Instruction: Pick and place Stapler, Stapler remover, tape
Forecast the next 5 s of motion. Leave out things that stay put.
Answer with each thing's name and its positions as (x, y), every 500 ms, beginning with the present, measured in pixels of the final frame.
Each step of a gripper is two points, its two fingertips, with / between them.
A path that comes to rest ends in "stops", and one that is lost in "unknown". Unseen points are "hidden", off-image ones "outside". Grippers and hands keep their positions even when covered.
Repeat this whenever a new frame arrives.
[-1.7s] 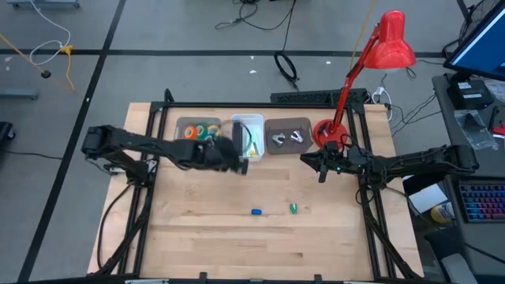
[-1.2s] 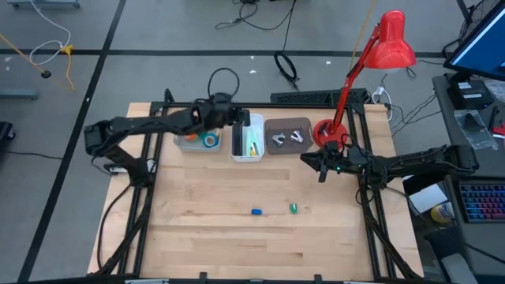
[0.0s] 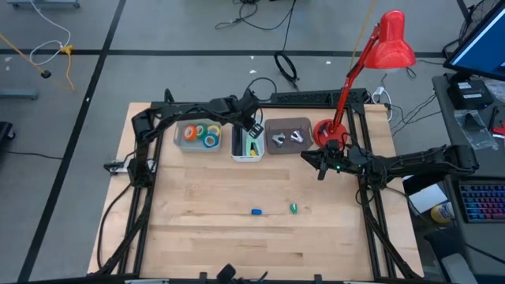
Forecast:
robot's left gripper: (249, 122)/(252, 124) (249, 123)/(252, 125) (248, 120)/(253, 125) (252, 127)/(258, 133) (257, 172)/(253, 183) (261, 197)/(259, 209) (261, 206)/(259, 217) (262, 207)/(260, 217) (260, 209)/(259, 220) (257, 208)/(256, 218) (255, 208)/(255, 211)

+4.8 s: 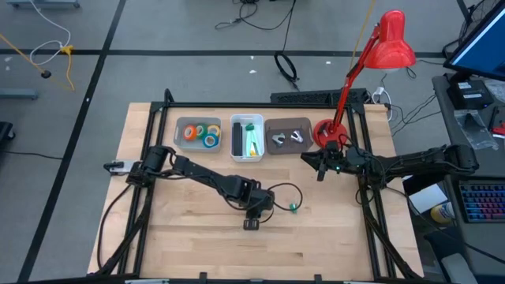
robot's left gripper: (256, 210)/(256, 215) (255, 183)/(255, 187) (251, 117)/(253, 121) (249, 109)/(251, 112) (252, 125)/(254, 128) (251, 126)/(253, 129) (250, 125)/(252, 128) (250, 123)/(254, 130) (254, 125)/(258, 133) (279, 168)/(277, 180) (284, 178)/(283, 190)

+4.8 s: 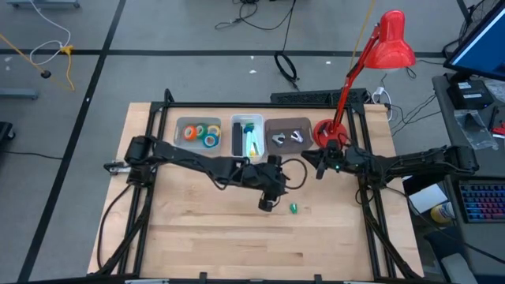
robot's left gripper: (290, 179)/(288, 191) (263, 175)/(266, 185) (251, 171)/(254, 181) (228, 169)/(230, 179) (214, 168)/(216, 177) (214, 167)/(216, 176) stops
robot's right gripper: (301, 154)/(302, 152) (300, 179)/(300, 177) (310, 190)/(311, 188) (303, 199)/(303, 199) (298, 205)/(298, 204) (293, 204)/(299, 201) (292, 206)/(300, 203) (290, 209)/(298, 206) (292, 210)/(300, 207) (292, 212)/(300, 209) (290, 214)/(299, 211)

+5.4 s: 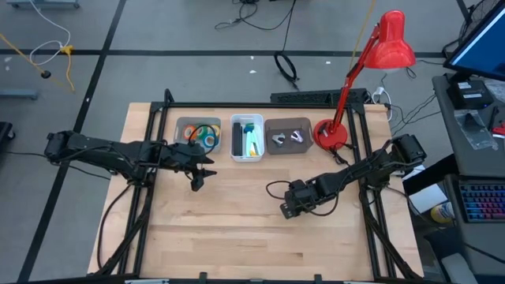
small green stapler: hidden hidden hidden hidden hidden (268, 196) (255, 189) (251, 181) (249, 176) stops
robot's left gripper: (215, 163)/(217, 172) (215, 163)/(217, 172) (215, 163)/(217, 172) (215, 163)/(217, 172) (221, 160)/(223, 170) (234, 175)/(234, 184) (247, 182)/(245, 188) (250, 177)/(249, 183) (252, 175)/(251, 180) stops
robot's right gripper: (292, 213)/(299, 211) (294, 212)/(298, 211) (294, 212)/(297, 211) (292, 209)/(295, 207) (284, 208)/(287, 206) (268, 201)/(270, 199) (255, 193)/(256, 192) (250, 187)/(251, 186) (249, 181)/(249, 180) stops

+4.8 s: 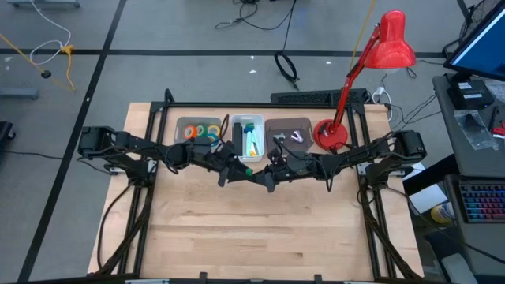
small green stapler: (249, 174) (249, 172) (249, 165) (248, 150) hidden hidden hidden hidden hidden (256, 127) (256, 127)
robot's left gripper: (253, 173)/(251, 179) (252, 172)/(252, 174) (253, 165)/(252, 167) (248, 143)/(249, 146) (244, 119)/(247, 121) (253, 121)/(254, 124) (250, 120)/(251, 123) (251, 122)/(253, 126) (251, 119)/(253, 127) (249, 117)/(253, 124) (240, 125)/(243, 134)
robot's right gripper: (248, 178)/(249, 177) (248, 178)/(249, 177) (256, 199)/(257, 197) (280, 218)/(281, 215) (291, 200)/(292, 198) (303, 194)/(304, 192) (309, 190)/(308, 188) (309, 192)/(308, 189) (309, 191)/(308, 189) (306, 181)/(306, 178) (304, 173)/(304, 171)

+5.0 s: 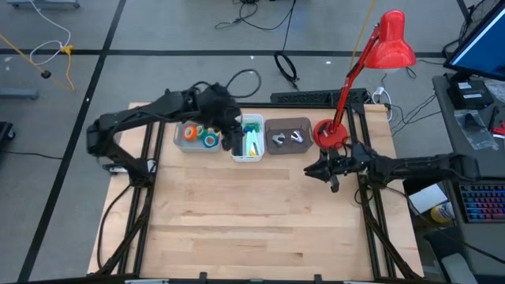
robot's left gripper: (240, 125)/(243, 134) (216, 140)/(217, 148) (197, 150)/(196, 159) (192, 160)/(191, 169) (199, 161)/(198, 169) stops
robot's right gripper: (304, 173)/(304, 171) (309, 165)/(308, 162) (312, 160)/(311, 157) (314, 157)/(314, 155) (314, 159)/(313, 157) (314, 153)/(315, 151) (314, 154)/(315, 151) (314, 149)/(315, 146) stops

